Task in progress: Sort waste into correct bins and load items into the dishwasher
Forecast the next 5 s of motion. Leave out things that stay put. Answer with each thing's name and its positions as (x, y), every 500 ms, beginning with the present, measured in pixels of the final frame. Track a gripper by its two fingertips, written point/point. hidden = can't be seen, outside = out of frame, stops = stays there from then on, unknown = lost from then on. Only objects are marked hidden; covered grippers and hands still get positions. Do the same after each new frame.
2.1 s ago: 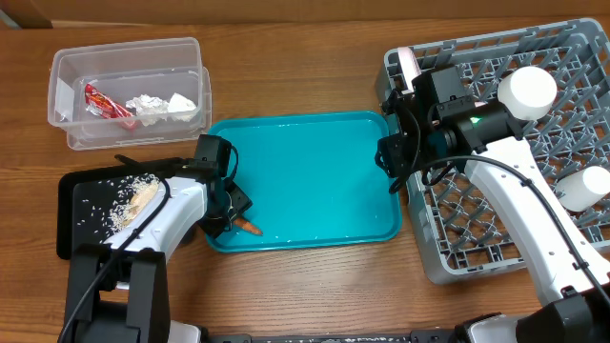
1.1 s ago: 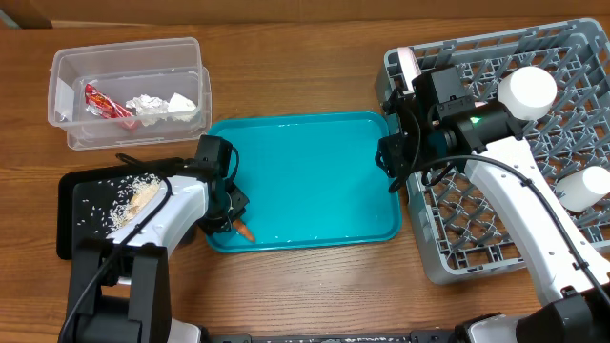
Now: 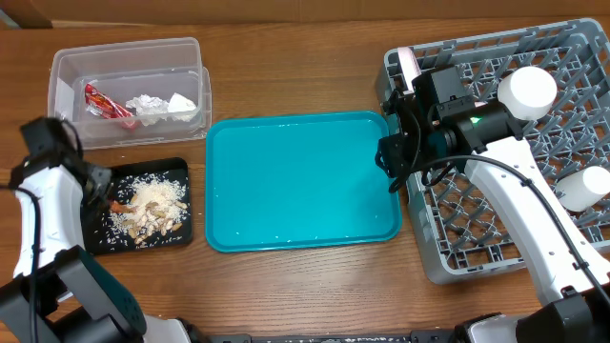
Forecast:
orange carrot: (108, 205) (112, 219) stops
robot's left gripper: (94, 205)/(98, 197) (100, 221)/(103, 213) (101, 234)/(114, 209) (142, 133)/(183, 111) (190, 200)/(239, 192) (172, 201)/(225, 200) (172, 225)/(224, 222) stops
robot's right gripper: (378, 163)/(399, 156) (379, 164)/(399, 157) (378, 164)/(400, 157) (350, 118)/(392, 102) (395, 147)/(439, 148) (424, 172)/(475, 167) (428, 212)/(477, 211) (433, 214)/(484, 214) (456, 188)/(516, 183) (440, 194)/(493, 189) (433, 196)/(485, 188)

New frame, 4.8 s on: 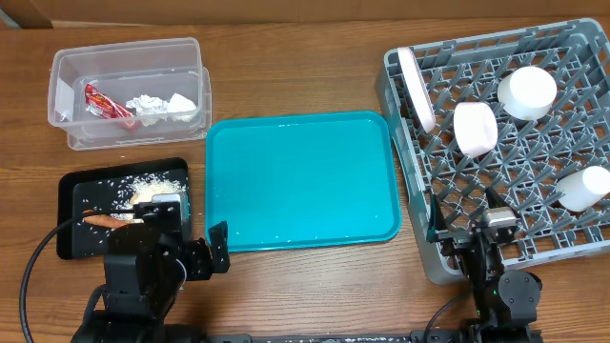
robot's left gripper: (172, 228)/(224, 225) (172, 228)/(224, 225) (172, 228)/(224, 225) (146, 213)/(200, 205) (142, 194)/(196, 190) (155, 203)/(207, 201) stops

